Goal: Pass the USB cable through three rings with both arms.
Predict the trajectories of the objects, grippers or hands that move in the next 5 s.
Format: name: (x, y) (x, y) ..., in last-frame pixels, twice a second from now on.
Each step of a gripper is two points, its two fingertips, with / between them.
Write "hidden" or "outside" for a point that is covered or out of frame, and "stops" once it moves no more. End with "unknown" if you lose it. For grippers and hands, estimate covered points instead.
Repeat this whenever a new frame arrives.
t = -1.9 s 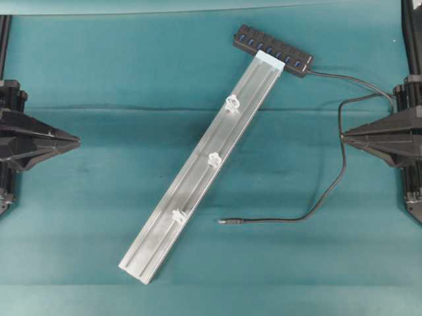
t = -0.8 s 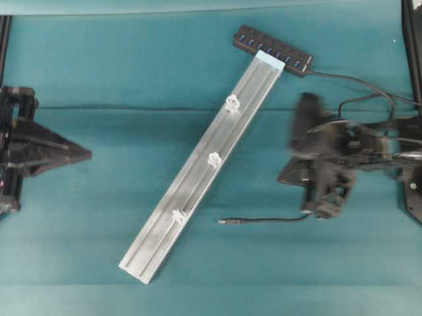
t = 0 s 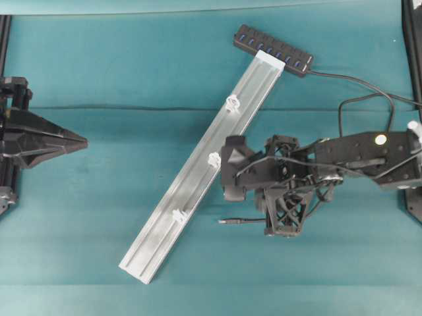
black USB cable: (342, 142) (342, 142) (342, 142) (342, 142) (342, 142) (342, 142) (342, 142) (349, 131) (357, 112) (361, 82) (361, 61)
robot's left gripper: (82, 142)/(82, 142) (83, 140)/(83, 141) (83, 141)/(83, 141) (84, 141)/(84, 141) (83, 139)/(83, 139) (83, 137)/(83, 137) (79, 135)/(79, 135) (79, 135)/(79, 135) (73, 134)/(73, 134) (66, 130)/(66, 130) (65, 123)/(65, 124)
robot's right gripper: (257, 211)/(257, 188) (254, 232)/(251, 192) (252, 236)/(249, 198) (253, 236)/(250, 199) (253, 234)/(251, 209) (256, 231)/(255, 220) (256, 229)/(255, 223) (261, 211)/(261, 205) (278, 165)/(276, 158) (299, 98)/(298, 92) (319, 41)/(317, 35)

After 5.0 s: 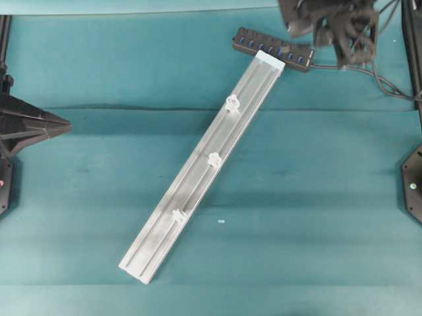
black USB cable: (361, 61) (363, 56) (361, 56) (356, 58) (347, 59) (342, 61) (337, 63) (334, 64) (329, 65) stops
robot's left gripper: (65, 123)/(65, 124) (58, 119)/(58, 121) (58, 119)/(57, 121) (55, 117)/(54, 119) (55, 117)/(55, 119) (55, 117)/(55, 119) (53, 114)/(53, 116) (58, 115)/(58, 117) (103, 107)/(103, 131) (155, 82)/(168, 116) (193, 88)/(210, 117)
robot's right gripper: (319, 42)/(317, 35) (295, 37)/(292, 31) (282, 47)/(280, 42) (278, 62)/(274, 58) (267, 72)/(264, 68) (263, 78)/(259, 73) (258, 82)/(255, 78) (252, 90)/(248, 86) (246, 97)/(242, 93) (245, 99)/(241, 94) (243, 101)/(239, 96)

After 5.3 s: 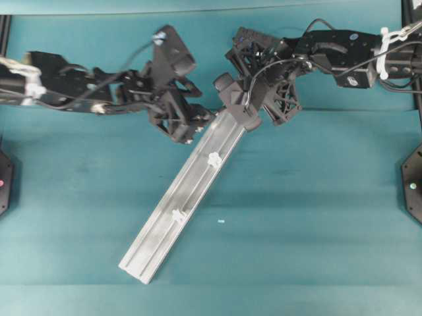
black USB cable: (327, 66) (327, 66) (327, 66) (327, 66) (327, 66) (326, 67) (322, 69) (319, 71) stops
robot's left gripper: (204, 90)/(222, 118) (213, 92)/(230, 119) (218, 96)/(233, 119) (225, 102)/(230, 110) (227, 105)/(229, 108) (226, 106)/(228, 109) (210, 113)/(212, 116) (207, 123)/(209, 126) stops
robot's right gripper: (241, 100)/(238, 96) (240, 100)/(237, 95) (240, 100)/(237, 95) (240, 100)/(237, 95) (240, 100)/(237, 95) (248, 113)/(231, 83) (250, 115)/(235, 79) (234, 127)/(217, 91) (232, 128)/(214, 94) (222, 115)/(217, 106) (223, 116)/(220, 111)

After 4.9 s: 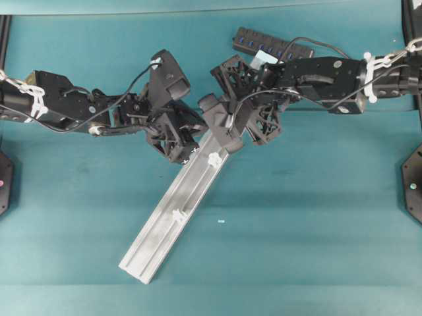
black USB cable: (316, 72) (316, 73) (316, 72) (316, 72) (316, 73) (313, 78) (311, 81) (308, 84) (305, 87) stops
robot's left gripper: (210, 124)/(212, 127) (194, 120)/(205, 144) (145, 122)/(160, 154) (105, 115)/(113, 150) (99, 115)/(106, 149) (96, 113)/(102, 147) (92, 113)/(97, 147) (91, 113)/(97, 147) (92, 114)/(97, 148) (111, 125)/(118, 155) (153, 133)/(166, 161)
robot's right gripper: (222, 115)/(219, 110) (226, 115)/(223, 110) (232, 117)/(229, 112) (243, 120)/(239, 117) (243, 123)/(239, 120) (239, 133)/(235, 130) (233, 139)/(229, 136) (230, 144)/(226, 141) (224, 152)/(220, 149) (221, 154)/(217, 150) (219, 152)/(215, 148)

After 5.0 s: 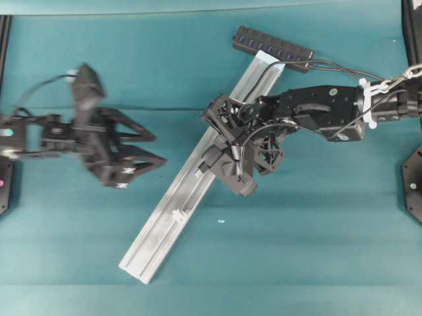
black USB cable: (303, 89) (303, 89) (303, 89) (303, 89) (303, 89) (303, 89) (303, 89) (298, 96) (297, 98) (296, 100) (295, 101)
robot's left gripper: (155, 133)/(167, 161) (188, 140)/(202, 166) (197, 154)/(211, 179) (206, 157)/(218, 178) (209, 166)/(211, 170) (208, 166)/(211, 170) (209, 166)/(211, 170) (202, 176)/(204, 179) (194, 185)/(196, 188) stops
robot's right gripper: (219, 152)/(215, 148) (218, 151)/(214, 147) (217, 150)/(213, 147) (217, 150)/(213, 147) (217, 151)/(213, 147) (217, 151)/(213, 147) (227, 163)/(200, 134) (231, 162)/(208, 129) (226, 181)/(201, 149) (214, 185)/(191, 153) (206, 176)/(200, 168)

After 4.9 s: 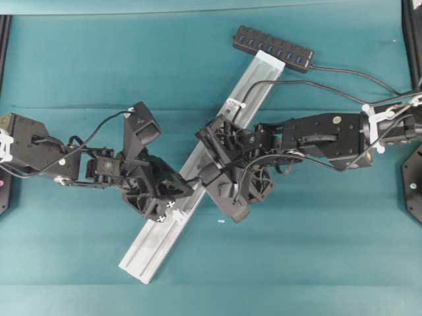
black USB cable: (295, 101) (295, 101) (295, 101) (295, 100) (295, 101) (294, 105) (293, 107) (292, 108) (291, 109) (289, 113) (288, 115)
robot's left gripper: (193, 186)/(194, 190) (191, 187)/(193, 190) (189, 183)/(195, 194) (179, 172)/(193, 201) (142, 165)/(154, 195) (133, 164)/(144, 195) (133, 164)/(144, 195) (129, 167)/(138, 198) (123, 185)/(131, 218) (127, 196)/(134, 226) (141, 205)/(148, 235)
robot's right gripper: (210, 181)/(196, 163) (204, 175)/(201, 171) (207, 174)/(204, 170) (209, 168)/(205, 164) (210, 176)/(206, 173) (206, 181)/(203, 178) (202, 182)/(198, 179) (202, 183)/(198, 180) (198, 187)/(194, 184) (196, 191)/(192, 188) (194, 196)/(190, 194)

